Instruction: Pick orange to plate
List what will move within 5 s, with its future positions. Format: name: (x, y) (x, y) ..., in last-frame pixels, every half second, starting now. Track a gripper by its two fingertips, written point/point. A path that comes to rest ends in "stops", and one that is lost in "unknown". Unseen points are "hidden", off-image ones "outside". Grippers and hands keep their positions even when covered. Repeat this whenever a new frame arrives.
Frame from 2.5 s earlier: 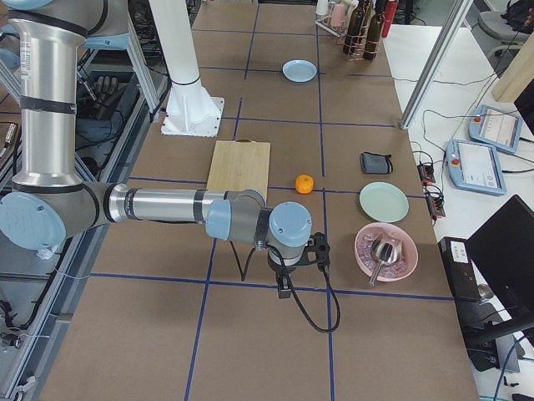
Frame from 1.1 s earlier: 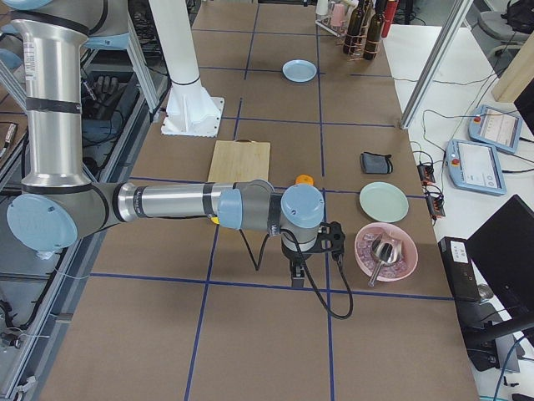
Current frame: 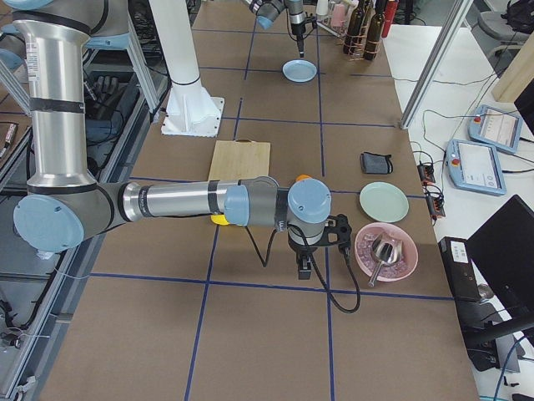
light blue plate: (300, 71) (300, 71) (300, 71) (300, 70) (305, 66) (308, 68) (306, 89) (302, 105) (296, 116) (294, 120) (294, 120)
robot's left gripper: (301, 51)/(301, 57) (298, 59)/(298, 65) (297, 63)/(298, 66) (297, 63)/(297, 64) (300, 57)/(301, 57) (312, 58)/(312, 58) (301, 81)/(302, 81) (289, 100)/(289, 100) (286, 104)/(288, 105) (291, 92)/(299, 97) (298, 74)/(304, 81)
robot's right gripper: (300, 241)/(302, 272) (301, 240)/(303, 271) (302, 240)/(304, 270) (303, 238)/(304, 269) (305, 235)/(307, 266) (313, 219)/(315, 247) (319, 198)/(319, 223) (315, 188)/(314, 212) (313, 181)/(313, 204) (311, 177)/(310, 198) (307, 168)/(306, 188)

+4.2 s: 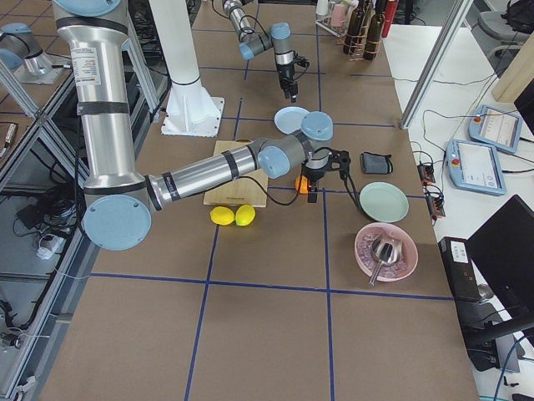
orange: (305, 184) (305, 184) (305, 184) (305, 184) (305, 184) (305, 184) (305, 183) (305, 181) (302, 155) (298, 128) (296, 113)
robot's left gripper: (287, 100)/(292, 104) (294, 85)/(301, 90) (302, 65)/(308, 73) (308, 51)/(313, 60) (309, 49)/(314, 57) (309, 48)/(314, 57) (309, 48)/(314, 56) (309, 48)/(314, 56) (313, 39)/(316, 48) (320, 22)/(320, 32) (322, 3)/(319, 14)
robot's right gripper: (313, 179)/(312, 201) (310, 173)/(309, 194) (304, 166)/(304, 184) (303, 169)/(303, 187) (304, 172)/(305, 189) (302, 174)/(303, 191) (304, 176)/(304, 192) (304, 175)/(305, 189) (304, 153)/(305, 166) (300, 117)/(301, 129) (295, 108)/(296, 119)

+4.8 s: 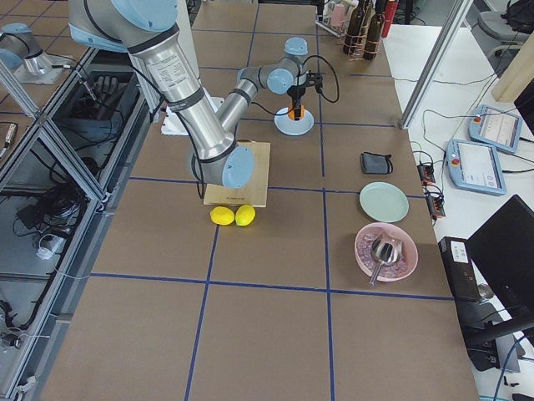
robot's left gripper: (322, 11)/(320, 21) outside/(317, 6) outside/(316, 2) outside outside outside outside outside outside stops
robot's right gripper: (295, 108)/(297, 120) (295, 110)/(297, 120) (295, 110)/(297, 122) (302, 98)/(304, 112) (316, 103)/(319, 118) (325, 135)/(332, 154) (319, 185)/(327, 208) (310, 226)/(316, 254) (296, 246)/(299, 276) (295, 253)/(297, 283) (296, 260)/(298, 291)

